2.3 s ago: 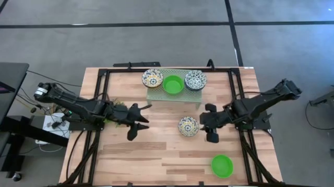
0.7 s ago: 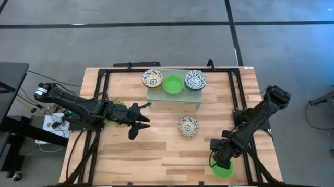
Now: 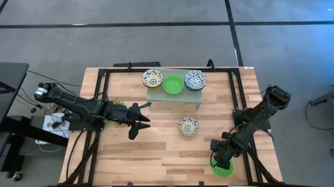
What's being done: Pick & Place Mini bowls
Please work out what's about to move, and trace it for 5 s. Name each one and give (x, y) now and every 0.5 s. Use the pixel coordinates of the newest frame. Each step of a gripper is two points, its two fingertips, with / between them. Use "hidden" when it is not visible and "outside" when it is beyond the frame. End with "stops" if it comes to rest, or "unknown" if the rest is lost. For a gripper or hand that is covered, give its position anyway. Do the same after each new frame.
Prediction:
green plastic bowl: (222, 166) (220, 165) (218, 163) (212, 156) (205, 144) (199, 135) (195, 131) (181, 127) (174, 123) (172, 118) (170, 97)
robot's left gripper: (150, 121)/(150, 126) (150, 121)/(150, 126) (150, 121)/(150, 126) (150, 121)/(151, 126) (151, 121)/(151, 126) (151, 121)/(151, 126) (151, 121)/(151, 125) (151, 121)/(151, 125) (152, 120)/(152, 125) (154, 118)/(154, 123) (155, 114)/(155, 119)
robot's right gripper: (221, 156)/(222, 152) (221, 156)/(221, 155) (221, 155)/(221, 155) (214, 147)/(214, 147) (203, 131)/(203, 131) (199, 125)/(199, 125) (195, 121)/(195, 121) (181, 117)/(181, 117) (174, 112)/(174, 112) (173, 108)/(173, 108) (175, 87)/(175, 87)

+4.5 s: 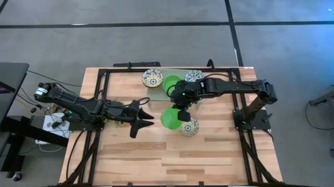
green plastic bowl: (172, 118) (170, 97) (175, 75) (174, 82) (174, 84) (174, 84) (173, 84) (173, 83) (174, 83) (175, 86) (174, 89)
robot's left gripper: (154, 118)/(154, 123) (155, 114)/(155, 119) (151, 111)/(151, 116) (147, 108)/(147, 112) stops
robot's right gripper: (173, 108)/(173, 108) (175, 87)/(175, 87) (182, 69)/(182, 69) (180, 76)/(180, 76) (177, 76)/(178, 74) (177, 74)/(178, 72) (175, 77)/(176, 75) (176, 76)/(176, 76) (178, 76)/(178, 76) (177, 78)/(177, 78) (176, 80)/(177, 78)

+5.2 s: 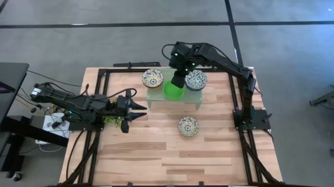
yellow and blue patterned bowl: (188, 127) (188, 127) (188, 127) (188, 127) (188, 127) (187, 127) (186, 128) (184, 129) stops
robot's left gripper: (147, 109)/(147, 113) (146, 118)/(146, 122) (147, 127)/(145, 131) (159, 125)/(158, 132) stops
robot's right gripper: (175, 78)/(176, 76) (181, 105)/(181, 102) (189, 127)/(189, 125) (195, 125)/(195, 123) (198, 118)/(199, 116) (196, 122)/(197, 121) (194, 119)/(196, 118) (194, 122)/(196, 121) (191, 123)/(193, 122) (190, 125)/(192, 124) (190, 125)/(190, 125)

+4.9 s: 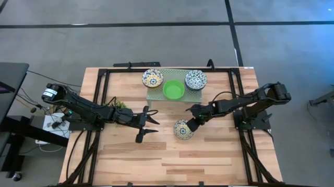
yellow and blue patterned bowl: (184, 130) (177, 129) (176, 128) (170, 127) (164, 126) (163, 126) (156, 119) (153, 101) (150, 83) (149, 75) (149, 76)
robot's left gripper: (160, 125)/(158, 131) (162, 132)/(160, 138) (164, 131)/(162, 136) (165, 131)/(163, 135) (163, 133)/(163, 134) (162, 135)/(162, 136) (155, 129)/(155, 130) (152, 102)/(152, 102) (153, 80)/(153, 81) (151, 84)/(152, 85) (152, 86)/(152, 86)
robot's right gripper: (189, 125)/(190, 125) (182, 124)/(183, 123) (182, 120)/(182, 119) (174, 119)/(174, 119) (171, 121)/(173, 120) (167, 116)/(169, 114) (177, 123)/(178, 118) (197, 136)/(196, 132) (196, 133)/(195, 129) (195, 123)/(194, 119) (194, 121)/(193, 116)

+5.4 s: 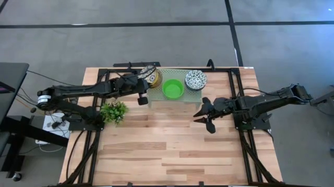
robot's left gripper: (152, 84)/(152, 85) (153, 84)/(153, 86) (152, 82)/(153, 86) (152, 83)/(154, 90) (146, 92)/(149, 100) (130, 98)/(132, 105) (121, 96)/(122, 103) (127, 107)/(126, 114) stops
robot's right gripper: (194, 121)/(193, 117) (194, 121)/(193, 117) (194, 121)/(193, 117) (194, 121)/(193, 117) (194, 121)/(193, 117) (198, 115)/(197, 111) (211, 111)/(210, 107) (214, 112)/(213, 108) (213, 113)/(212, 109) (211, 113)/(210, 109) (210, 115)/(209, 111)

